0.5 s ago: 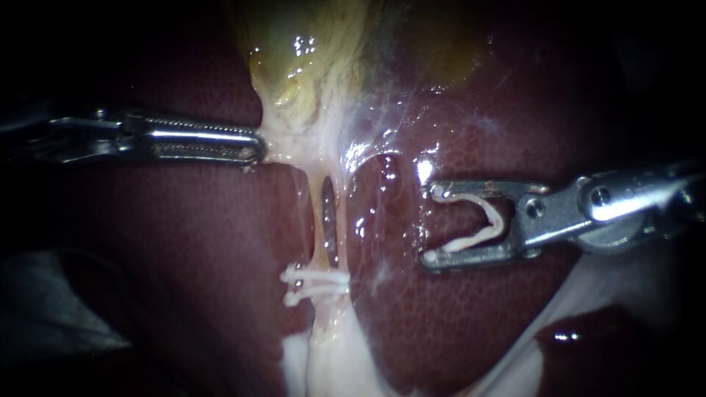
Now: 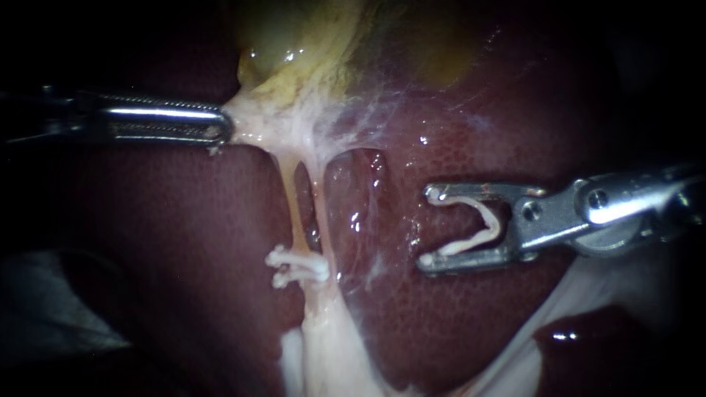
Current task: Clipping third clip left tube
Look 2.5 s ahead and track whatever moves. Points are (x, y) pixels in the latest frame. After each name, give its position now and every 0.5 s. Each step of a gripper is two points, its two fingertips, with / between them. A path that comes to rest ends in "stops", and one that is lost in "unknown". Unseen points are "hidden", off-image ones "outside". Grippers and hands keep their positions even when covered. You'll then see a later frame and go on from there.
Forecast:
white surgical clip: (466, 226) (406, 225) (347, 224) (321, 216) (292, 227) (288, 225)
right gripper: (427, 194)/(419, 265) (371, 197)/(364, 261) (315, 199)/(308, 257) (289, 192)/(283, 247) (255, 204)/(255, 257) (248, 204)/(247, 255)

